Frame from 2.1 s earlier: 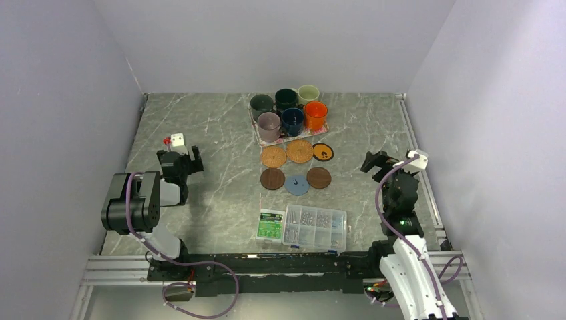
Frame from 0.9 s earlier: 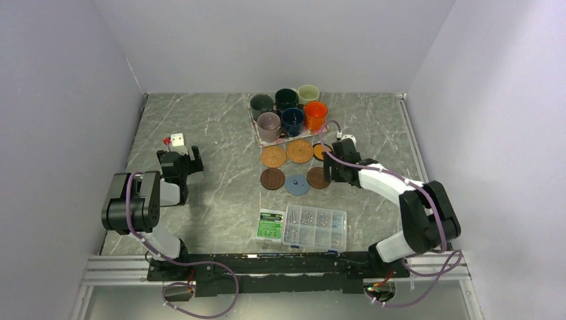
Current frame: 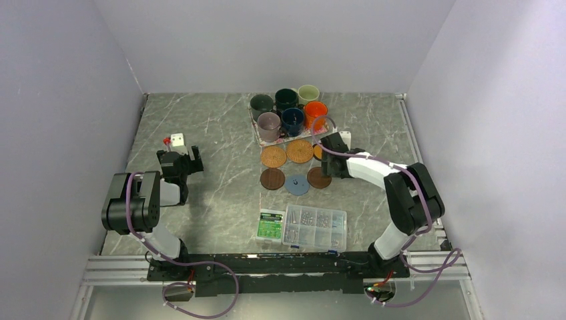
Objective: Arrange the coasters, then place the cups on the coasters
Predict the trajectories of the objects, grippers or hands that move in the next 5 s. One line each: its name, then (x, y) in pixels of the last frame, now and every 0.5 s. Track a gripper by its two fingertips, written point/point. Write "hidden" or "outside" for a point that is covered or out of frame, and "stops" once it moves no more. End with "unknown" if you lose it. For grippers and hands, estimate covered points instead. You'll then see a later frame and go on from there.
dark brown wooden coaster: (319, 178) (341, 172) (348, 171) (348, 171) (348, 171) (350, 170) (355, 168) (365, 167) (370, 167) (364, 162) (358, 168)
robot's right gripper: (329, 173)/(346, 174) (351, 169)/(368, 174) (355, 161)/(377, 167) (350, 161)/(374, 167) (336, 172)/(359, 176) (337, 171)/(361, 176) (343, 168)/(366, 174) (356, 165)/(377, 175) (359, 166)/(381, 177) (343, 156)/(366, 164) (336, 162)/(359, 168)

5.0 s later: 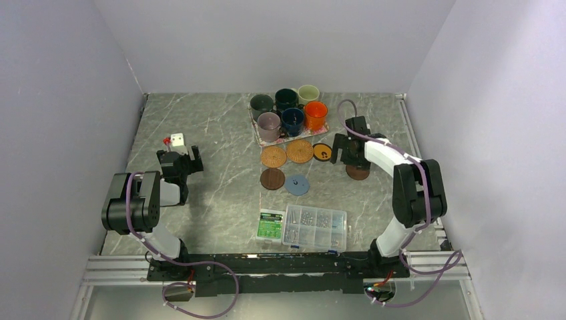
orange coaster with black rim: (323, 152) (323, 152) (323, 152) (325, 153) (327, 157) (332, 165) (334, 169) stops
robot's right gripper: (335, 162)/(357, 167) (325, 149)/(345, 153) (316, 139)/(336, 143) (314, 145)/(335, 147) (317, 151)/(339, 153) (323, 159)/(344, 163) (325, 163)/(347, 166) (324, 163)/(347, 166) (323, 158)/(346, 161) (314, 165)/(337, 165) (306, 163)/(329, 163)

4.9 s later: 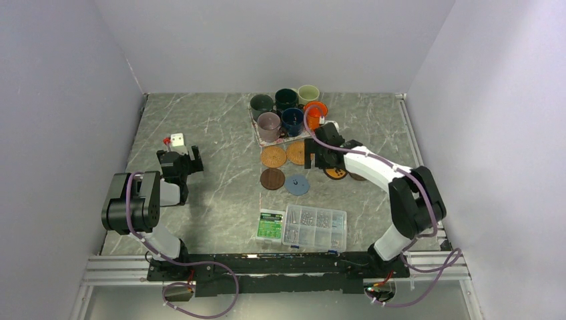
tan woven coaster: (300, 153) (300, 153) (300, 154) (301, 156) (303, 161) (304, 165) (304, 165) (304, 165) (307, 171) stops
robot's right gripper: (308, 165)/(331, 164) (295, 147)/(317, 147) (294, 150)/(316, 150) (299, 157)/(321, 156) (304, 165)/(326, 164) (304, 167)/(327, 165) (301, 162)/(323, 160) (302, 165)/(324, 163) (305, 170)/(328, 169) (306, 171)/(329, 170) (303, 167)/(327, 165)

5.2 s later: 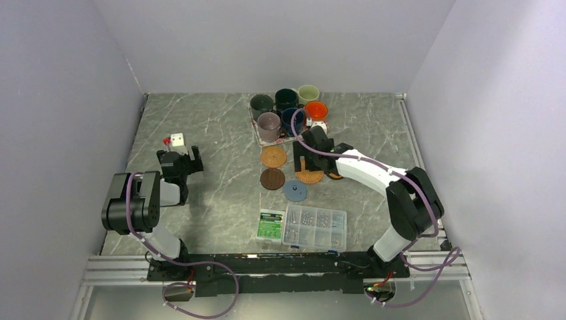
tan woven coaster: (309, 172) (308, 172) (304, 172) (295, 174) (287, 178) (286, 180) (292, 179) (301, 176) (309, 172) stops
dark brown wooden coaster: (272, 179) (272, 179) (272, 179) (267, 179) (259, 181) stops
robot's right gripper: (298, 166)/(321, 164) (291, 176)/(312, 173) (281, 178)/(302, 174) (268, 180)/(288, 174) (256, 183)/(275, 176) (260, 186)/(280, 179) (270, 183)/(290, 179) (279, 176)/(300, 174) (285, 174)/(306, 172) (285, 174)/(306, 172) (279, 162)/(301, 159)

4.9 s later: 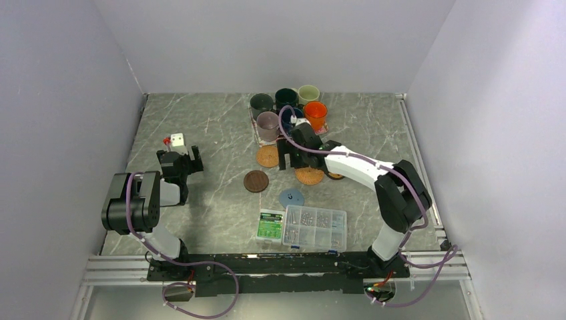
tan woven coaster: (270, 156) (270, 156) (270, 156) (271, 157) (276, 161) (281, 168) (281, 172) stops
robot's right gripper: (280, 165)/(302, 161) (264, 152)/(286, 148) (254, 156)/(274, 150) (255, 163)/(274, 156) (263, 171)/(283, 164) (265, 175)/(284, 167) (265, 181)/(285, 173) (267, 183)/(286, 176) (264, 181)/(284, 172) (268, 183)/(289, 173) (286, 199)/(309, 194)

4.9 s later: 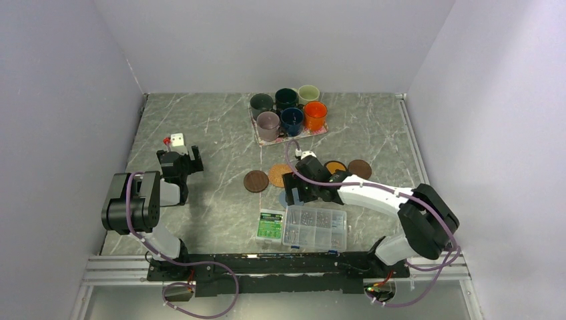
blue-grey round coaster: (291, 198) (291, 198) (284, 199) (270, 200) (251, 204) (241, 205) (241, 205) hidden hidden hidden hidden
robot's left gripper: (175, 159)/(198, 156) (175, 160)/(197, 157) (164, 162)/(186, 154) (160, 167)/(181, 155) (181, 174)/(200, 160) (207, 198)/(228, 190) (221, 211)/(245, 208) (227, 215)/(251, 215) (229, 213)/(252, 211) (222, 205)/(240, 202) (223, 197)/(240, 194)
robot's right gripper: (286, 199)/(309, 194) (285, 202)/(306, 198) (276, 199)/(296, 196) (264, 200)/(284, 197) (244, 205)/(263, 200) (241, 206)/(260, 200) (301, 177)/(323, 176) (311, 183)/(334, 181) (312, 185)/(334, 183) (311, 186)/(334, 184) (312, 189)/(334, 188)

